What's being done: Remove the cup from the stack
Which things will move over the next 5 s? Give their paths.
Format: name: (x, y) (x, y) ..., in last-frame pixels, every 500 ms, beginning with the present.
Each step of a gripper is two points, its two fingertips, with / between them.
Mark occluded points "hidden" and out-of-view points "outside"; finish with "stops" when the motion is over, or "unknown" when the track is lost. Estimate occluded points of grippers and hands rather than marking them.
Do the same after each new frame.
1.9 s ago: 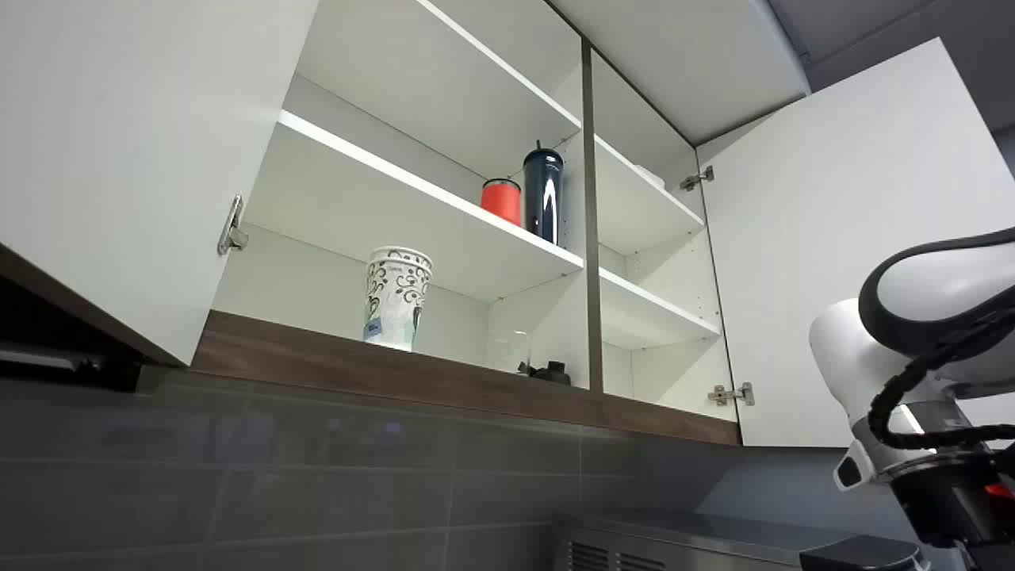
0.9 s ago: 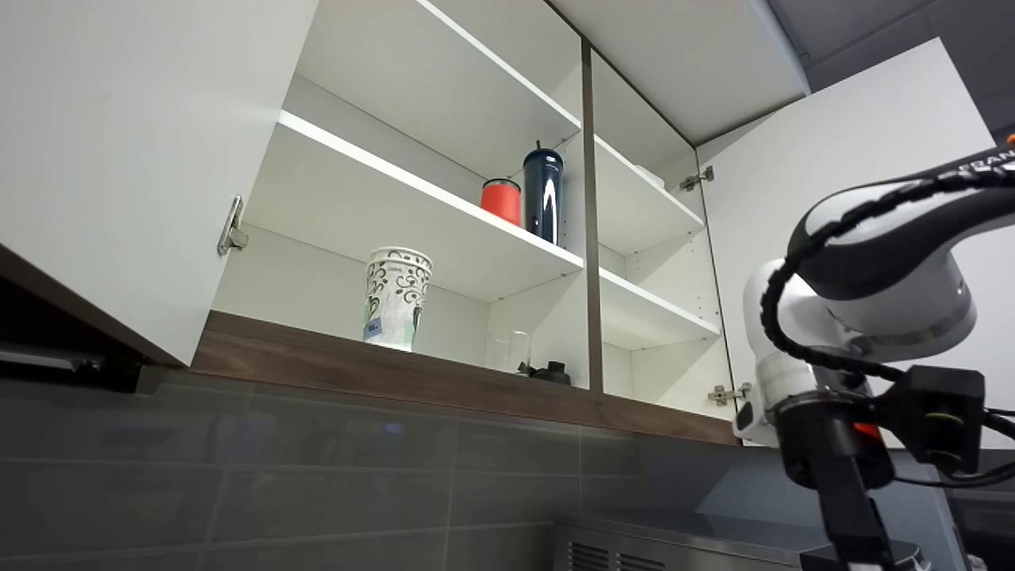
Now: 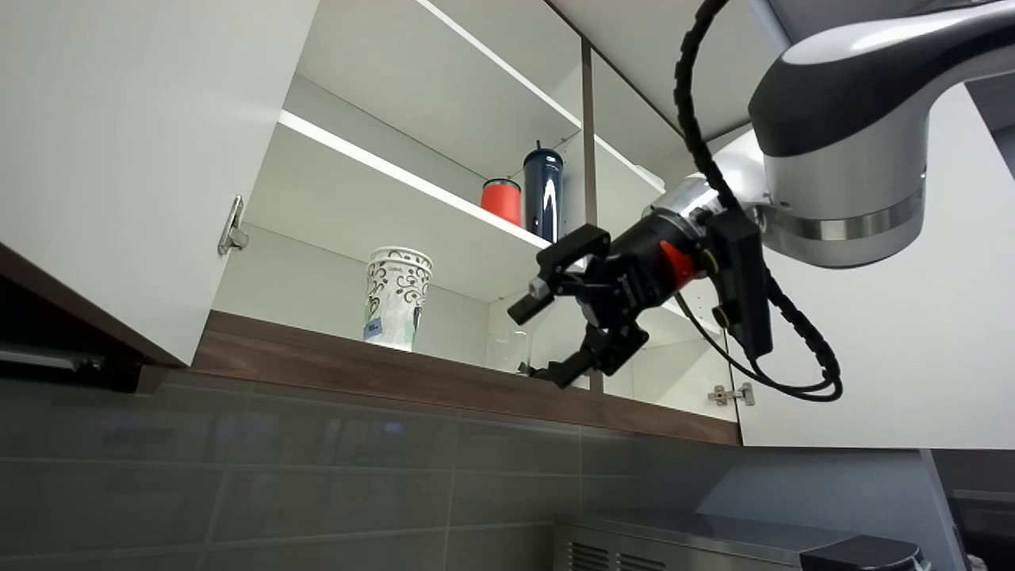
gripper: (553, 382)/(514, 323) (502, 320)/(460, 260) (508, 311)/(465, 249) (500, 274)/(458, 218) (474, 267)/(428, 218) (466, 261)/(418, 219) (462, 267)/(409, 232) (453, 264)/(400, 231) (451, 270)/(401, 240) stops

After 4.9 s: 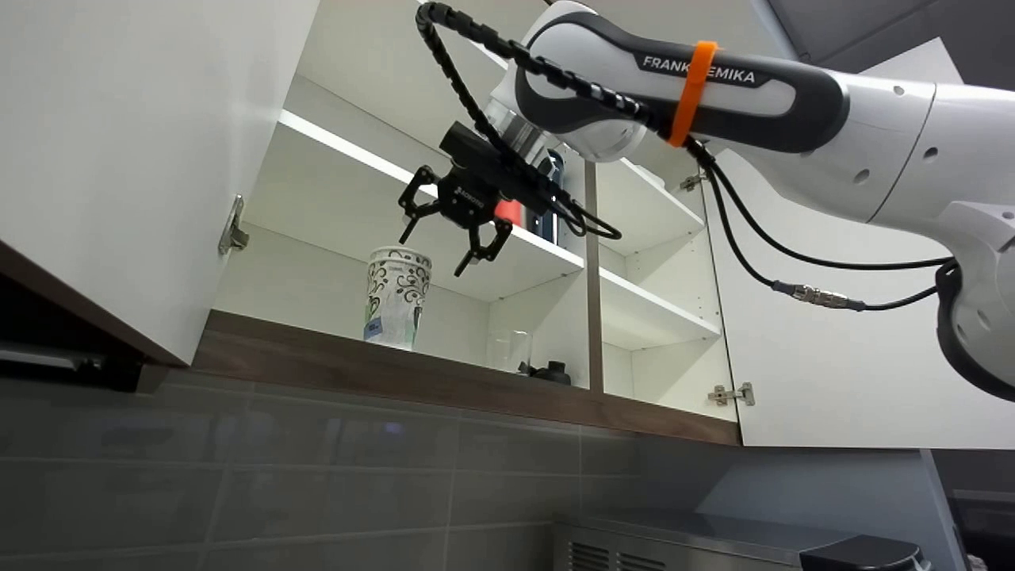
patterned paper cup (inner): (396, 295) (396, 295) (400, 290) (404, 280) (393, 270) (385, 257) (379, 232) (378, 227) (378, 222) stops
patterned paper cup (outer): (395, 301) (395, 301) (396, 300) (396, 301) (384, 295) (365, 290) (352, 290) stops
gripper: (456, 273)/(406, 243) (445, 272)/(423, 259) (441, 271)/(440, 270) (446, 262)/(444, 262) (439, 256)/(438, 255) (434, 253)/(432, 252) (429, 235)/(428, 233) (429, 239)/(428, 237) (427, 236)/(426, 235) stops

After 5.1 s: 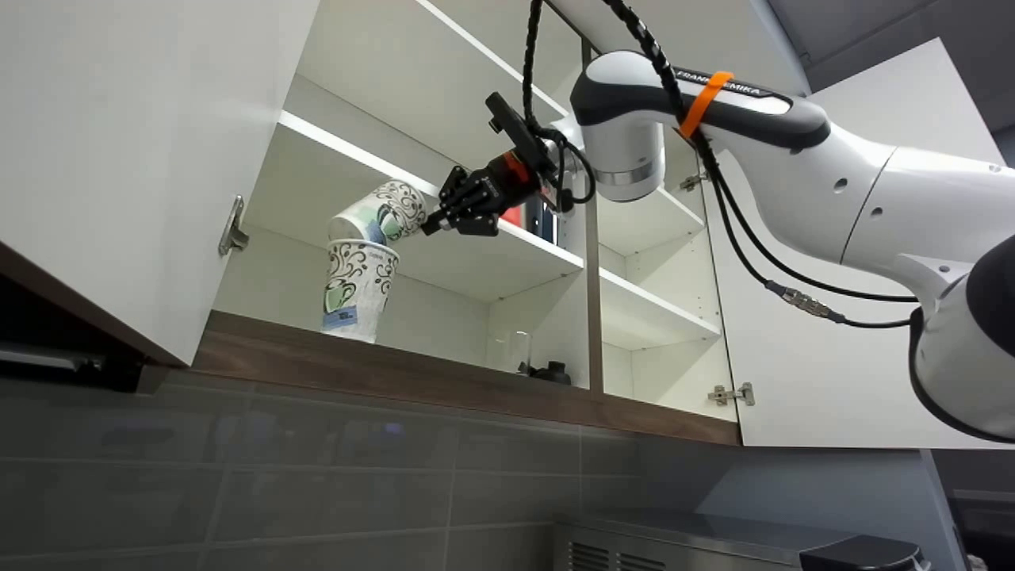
patterned paper cup (inner): (377, 217) (386, 220) (391, 222) (399, 223) (407, 225) (419, 236) (440, 281) (452, 279) (462, 279) (462, 290) (454, 300)
gripper: (423, 233)/(423, 232) (430, 236)/(429, 234) (433, 247)/(432, 246) (439, 250)/(439, 249) (447, 252)/(447, 251) (457, 265)/(457, 264) (474, 310)/(474, 309) (487, 297)/(486, 296) (499, 292)/(498, 291) stops

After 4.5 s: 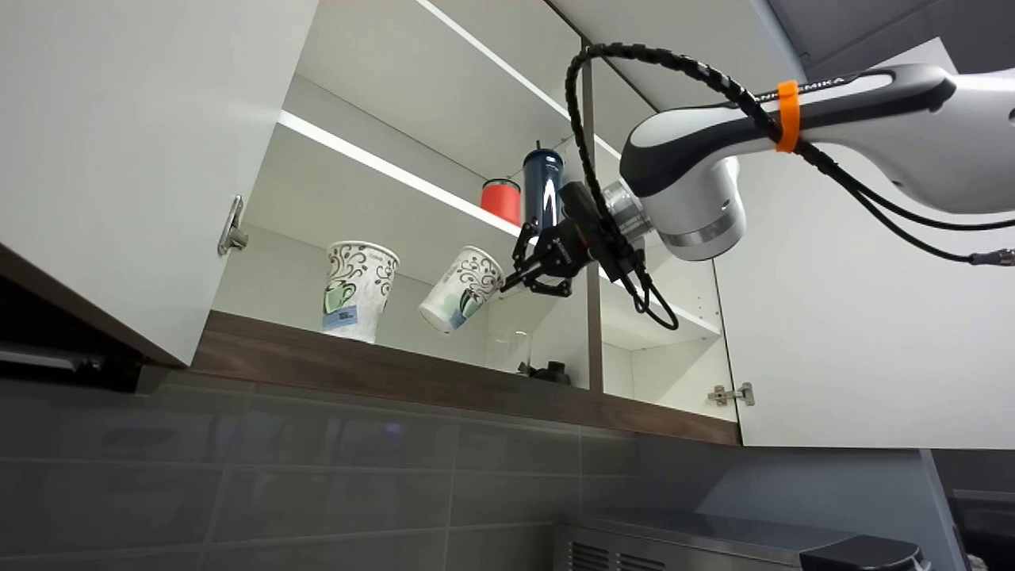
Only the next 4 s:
patterned paper cup (inner): (462, 290) (453, 300) (445, 310) (441, 312) (436, 315) stops
gripper: (500, 291)/(500, 289) (496, 292)/(495, 291) (480, 291)/(479, 290) (474, 291)/(473, 290) (469, 295)/(467, 293) (478, 303)/(451, 286) (498, 302)/(454, 270) (506, 294)/(465, 255) (555, 273)/(522, 231)

